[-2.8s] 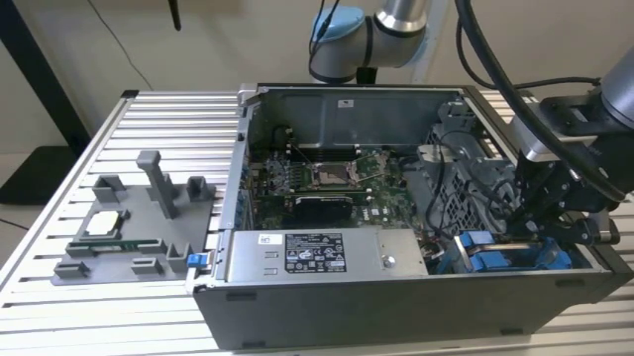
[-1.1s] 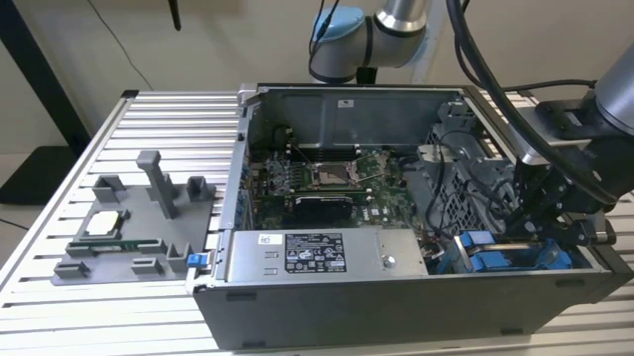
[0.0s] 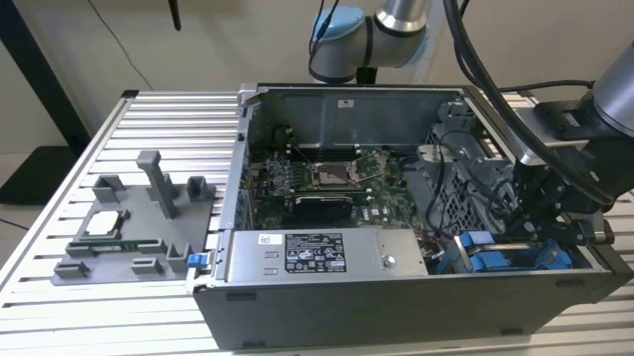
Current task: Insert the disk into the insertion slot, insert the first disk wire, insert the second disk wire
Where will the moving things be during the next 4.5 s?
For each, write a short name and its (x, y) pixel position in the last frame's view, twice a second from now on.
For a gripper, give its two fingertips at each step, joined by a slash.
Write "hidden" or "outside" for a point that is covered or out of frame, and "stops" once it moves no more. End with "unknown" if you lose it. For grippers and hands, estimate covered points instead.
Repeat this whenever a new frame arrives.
gripper: (515, 229)/(515, 229) (515, 229)/(515, 229) (515, 229)/(515, 229) (514, 231)/(514, 231) (512, 233)/(512, 233) (503, 198)/(535, 262) (509, 188)/(544, 253) (517, 175)/(554, 242) (525, 162)/(565, 230) (529, 156)/(571, 224)

